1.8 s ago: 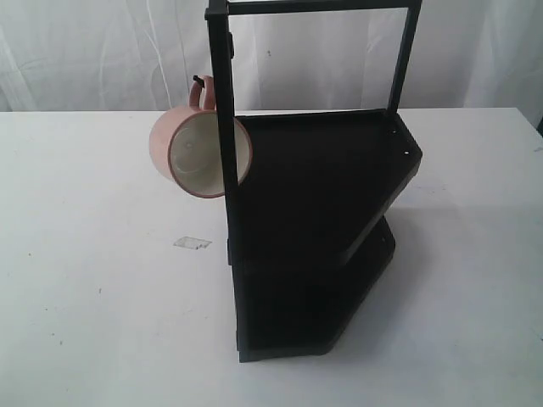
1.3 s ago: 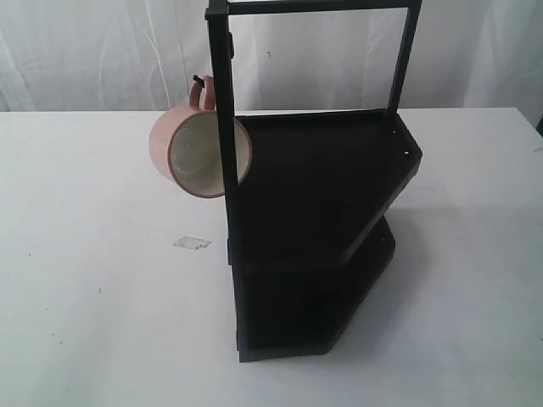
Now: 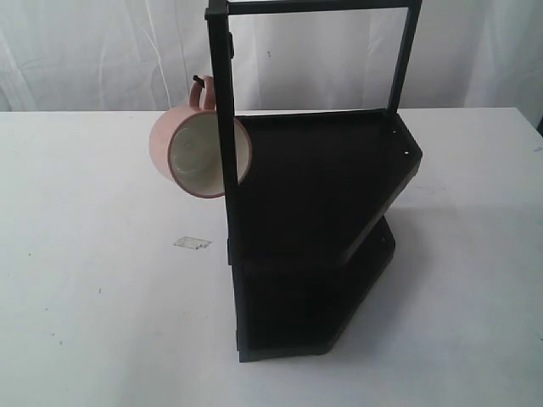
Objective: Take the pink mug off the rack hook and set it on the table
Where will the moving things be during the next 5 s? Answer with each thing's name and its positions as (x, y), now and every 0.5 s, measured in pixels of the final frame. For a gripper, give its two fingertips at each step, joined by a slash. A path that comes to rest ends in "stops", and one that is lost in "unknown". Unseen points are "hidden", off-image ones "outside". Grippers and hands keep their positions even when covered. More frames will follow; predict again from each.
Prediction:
pink mug: (200, 151) (200, 151) (200, 151) (200, 151) (200, 151) (200, 151) (199, 150) (195, 146) (200, 150) (192, 147) (152, 149)
black tiered rack: (311, 205) (311, 205) (311, 205) (311, 205) (311, 205) (311, 205) (311, 205) (311, 205) (322, 206) (326, 207) (327, 209)
robot's left gripper: outside (81, 229)/(83, 232) (95, 144)/(113, 160) (118, 141)/(157, 173) (131, 134)/(171, 153) (144, 137)/(184, 154) (147, 132)/(184, 147) (146, 136)/(181, 154) (159, 136)/(167, 140) (157, 136)/(165, 140) (89, 138)/(98, 143)

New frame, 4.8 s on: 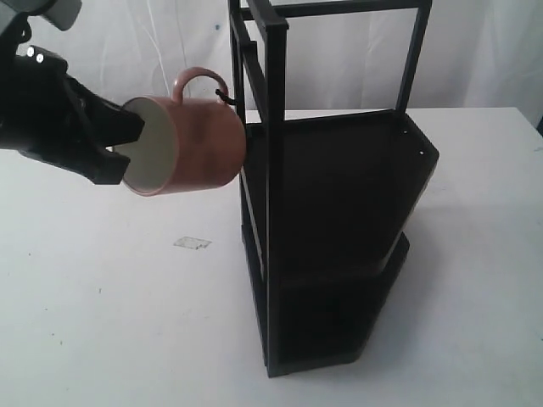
pink mug: (184, 143) (104, 158) (103, 181) (100, 177) (130, 215) (156, 252) (160, 264) (162, 266) (164, 267) stops
robot's left gripper: (134, 123)/(143, 128) (48, 134)/(58, 140) (49, 156)/(58, 162) (47, 150)/(58, 155) (103, 209)/(111, 213) (125, 230)/(132, 235) (132, 244)/(139, 248) (133, 245)/(139, 249) (130, 241)/(150, 253) (127, 236)/(154, 252) (122, 188)/(132, 194)

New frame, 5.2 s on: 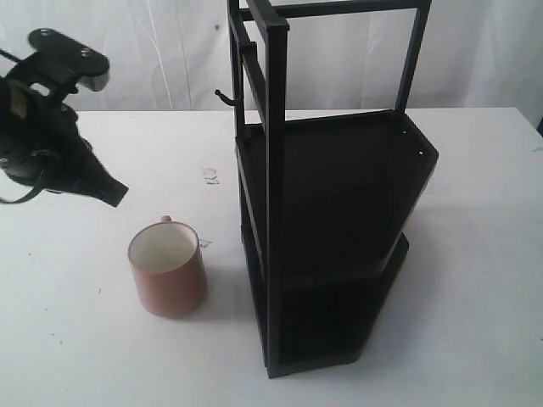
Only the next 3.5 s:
robot's left gripper: (94, 178)/(97, 179) outside outside outside outside outside outside outside

